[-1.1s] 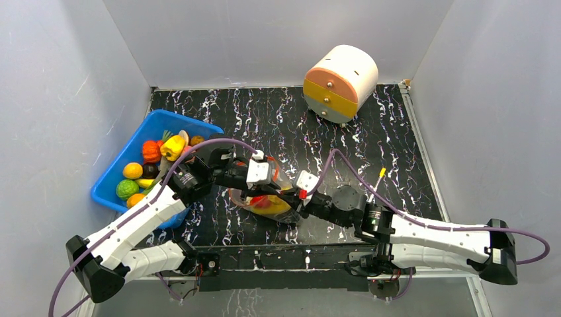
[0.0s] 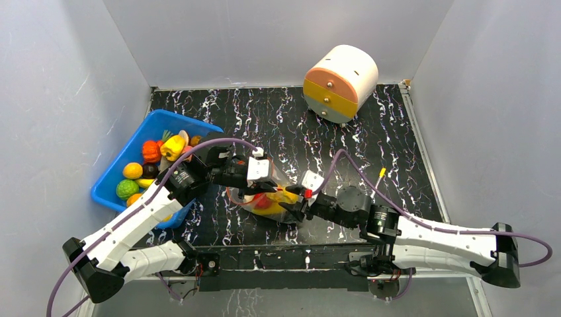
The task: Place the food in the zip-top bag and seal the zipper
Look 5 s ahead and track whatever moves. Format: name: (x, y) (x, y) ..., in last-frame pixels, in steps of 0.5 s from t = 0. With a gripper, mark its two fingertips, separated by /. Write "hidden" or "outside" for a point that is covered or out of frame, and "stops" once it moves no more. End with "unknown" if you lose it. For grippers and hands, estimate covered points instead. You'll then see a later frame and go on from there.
robot's right gripper: (279, 201)/(284, 191) (274, 194)/(275, 192) (279, 198)/(279, 198) (277, 200)/(278, 196) (273, 201)/(274, 197) (272, 199)/(272, 199) (280, 196)/(280, 196) (279, 200)/(281, 195) (275, 200)/(276, 197) (276, 194)/(276, 194) (286, 184)/(286, 184)

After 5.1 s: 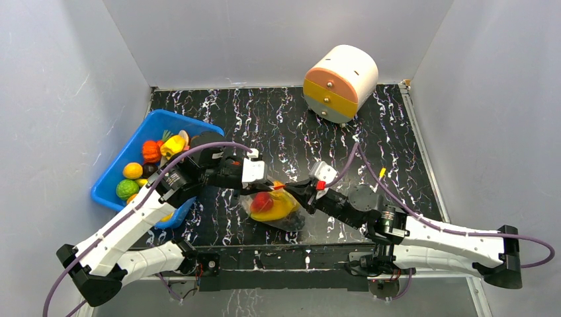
clear zip-top bag of toy food: (268, 203) (264, 206) (267, 202) (277, 204) (291, 202) (297, 197) (297, 189) (296, 182) (289, 177) stops
robot's left gripper: (273, 188)/(273, 188) (270, 186)/(270, 187) (264, 188)/(264, 189) (254, 194)/(254, 195) (251, 199)/(251, 199) (257, 199)/(257, 200) (258, 188)/(258, 189) (254, 175)/(255, 176) (250, 163)/(253, 168) (233, 148)/(255, 167) (226, 151)/(252, 157)
robot's right gripper: (285, 185)/(285, 185) (295, 178)/(295, 178) (304, 171)/(304, 171) (318, 167)/(318, 167) (337, 168)/(337, 168) (338, 166)/(338, 166) (331, 158)/(331, 158) (328, 143)/(328, 143) (321, 138)/(324, 137) (313, 142)/(337, 133) (316, 148)/(339, 143)

